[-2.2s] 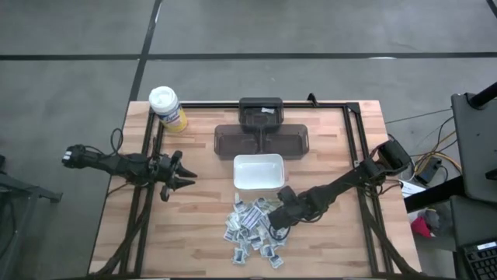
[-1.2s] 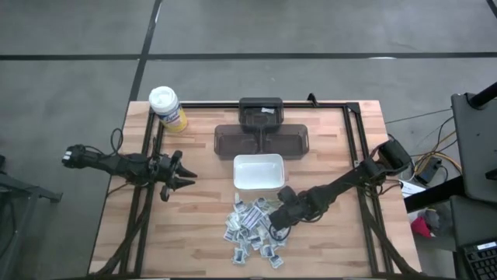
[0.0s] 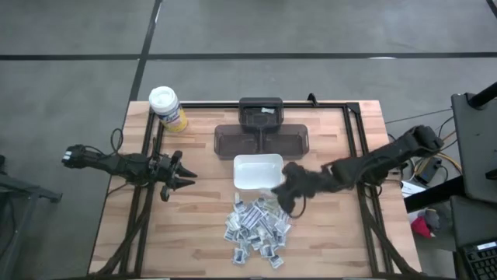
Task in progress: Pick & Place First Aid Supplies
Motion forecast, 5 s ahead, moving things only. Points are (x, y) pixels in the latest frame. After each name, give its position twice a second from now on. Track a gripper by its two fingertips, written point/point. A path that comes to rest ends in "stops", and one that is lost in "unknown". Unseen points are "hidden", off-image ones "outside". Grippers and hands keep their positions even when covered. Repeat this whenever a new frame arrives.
small adhesive bandage: (267, 192) (270, 142) (274, 107) (275, 98) (266, 104) (262, 111) (262, 114) hidden (270, 117) stops
robot's right gripper: (271, 189)/(271, 189) (273, 134)/(273, 134) (284, 103)/(284, 103) (278, 98)/(278, 98) (268, 98)/(268, 98) (266, 108)/(266, 108) (267, 113)/(267, 113) (266, 113)/(267, 111) (270, 123)/(271, 121) (295, 171)/(296, 168) (286, 203)/(287, 200)

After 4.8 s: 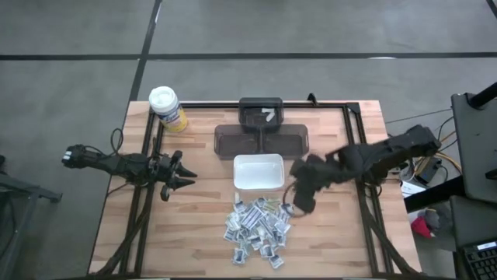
small adhesive bandage: (273, 201) hidden hidden hidden hidden hidden hidden hidden hidden (272, 157) (270, 148)
robot's right gripper: (293, 191)/(294, 188) (283, 207)/(284, 204) (278, 210)/(280, 204) (277, 207)/(278, 201) (279, 204)/(280, 198) (278, 204)/(279, 198) (278, 202)/(279, 198) (279, 200)/(280, 199) (286, 199)/(286, 199) (274, 178)/(274, 178) (272, 129)/(272, 129)

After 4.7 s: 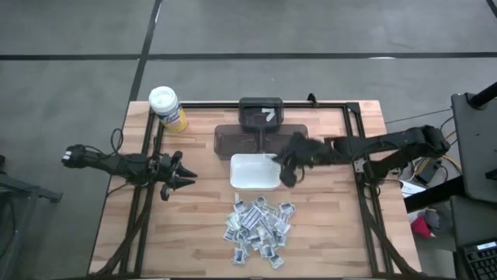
small adhesive bandage: (272, 157) (269, 142) (266, 126) (262, 110) (261, 111) hidden hidden hidden (273, 119) stops
robot's right gripper: (272, 158)/(272, 158) (270, 114)/(270, 114) (269, 102)/(269, 102) (268, 111)/(268, 111) (266, 112)/(266, 112) (268, 115)/(268, 112) (271, 116)/(271, 114) (293, 142)/(293, 140) (289, 190)/(290, 188) (278, 211)/(278, 209) (275, 215)/(276, 213)

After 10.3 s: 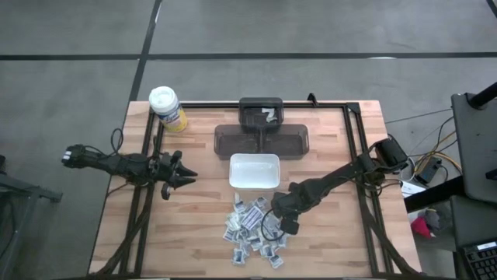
robot's right gripper: (286, 215)/(286, 213) (285, 216)/(286, 212) (283, 214)/(283, 210) (278, 213)/(279, 208) (277, 212)/(277, 207) (278, 213)/(278, 208) (279, 214)/(279, 210) stops

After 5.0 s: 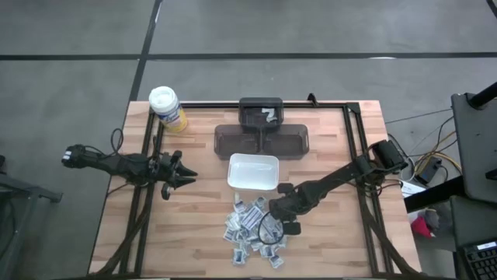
robot's right gripper: (280, 215)/(280, 212) (280, 213)/(280, 213) (280, 214)/(280, 214) (278, 211)/(278, 211) (268, 214)/(268, 214) (252, 198)/(252, 198) (256, 139)/(256, 139) (264, 109)/(264, 109) (265, 109)/(265, 109) (265, 114)/(265, 114) (266, 115)/(265, 113)

